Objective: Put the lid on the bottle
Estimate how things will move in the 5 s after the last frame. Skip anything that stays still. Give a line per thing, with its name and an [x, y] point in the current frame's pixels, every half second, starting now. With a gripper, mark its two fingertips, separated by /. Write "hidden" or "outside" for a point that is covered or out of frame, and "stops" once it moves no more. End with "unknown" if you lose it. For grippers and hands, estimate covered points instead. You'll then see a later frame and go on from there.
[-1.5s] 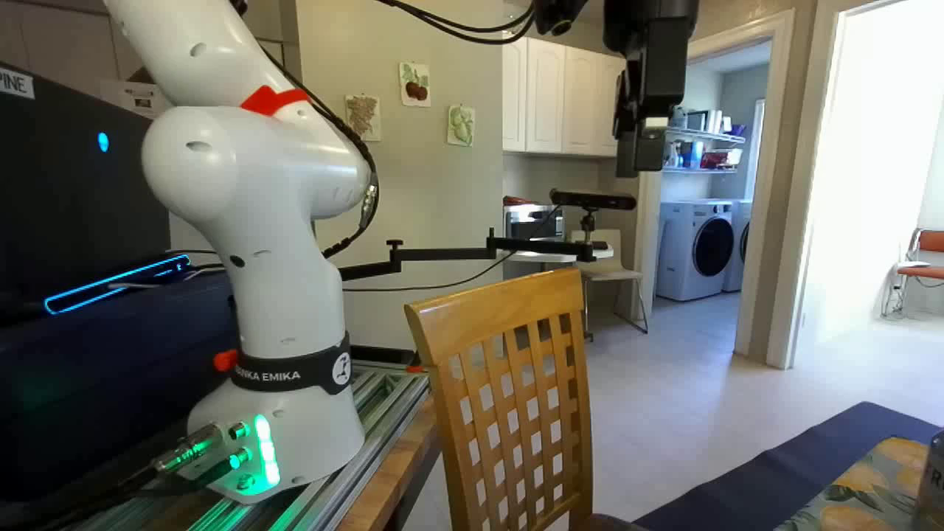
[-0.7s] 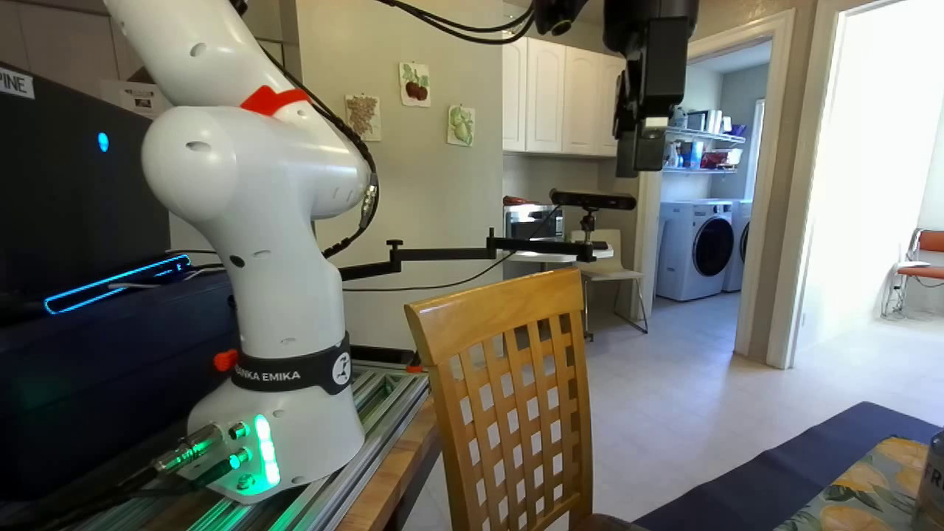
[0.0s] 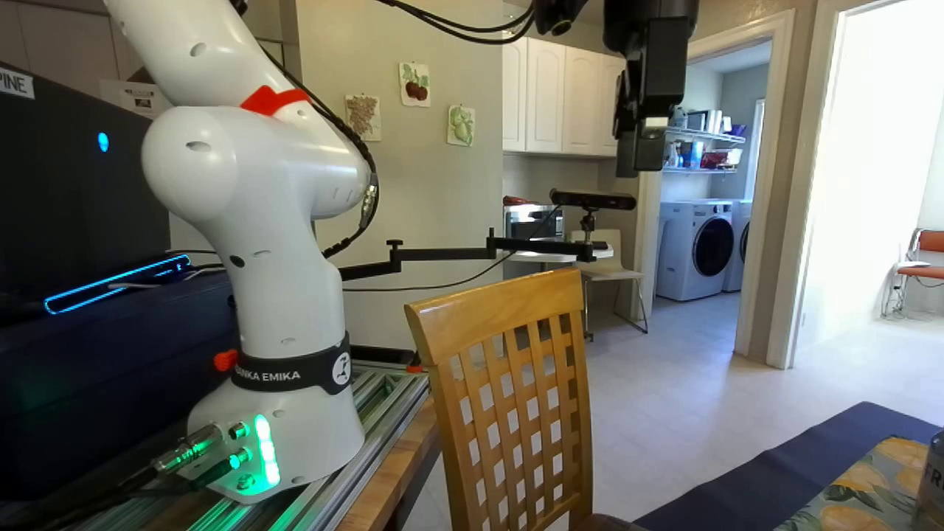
black robot gripper: [625, 177]/[649, 170] [754, 171]/[771, 165] [884, 166]/[894, 161] outside outside outside outside outside outside outside outside

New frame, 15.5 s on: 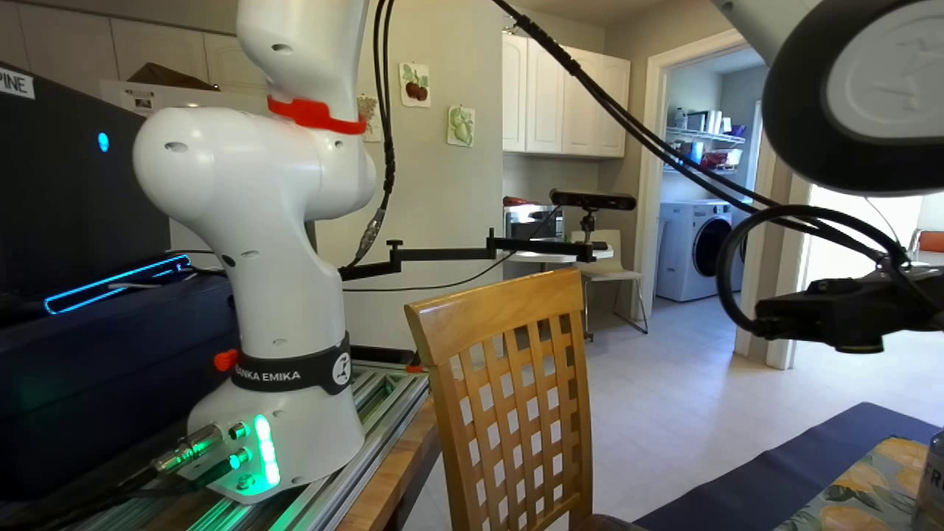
black robot gripper: outside outside outside outside outside outside outside outside outside [847, 434]/[940, 383] [807, 350]/[904, 308]

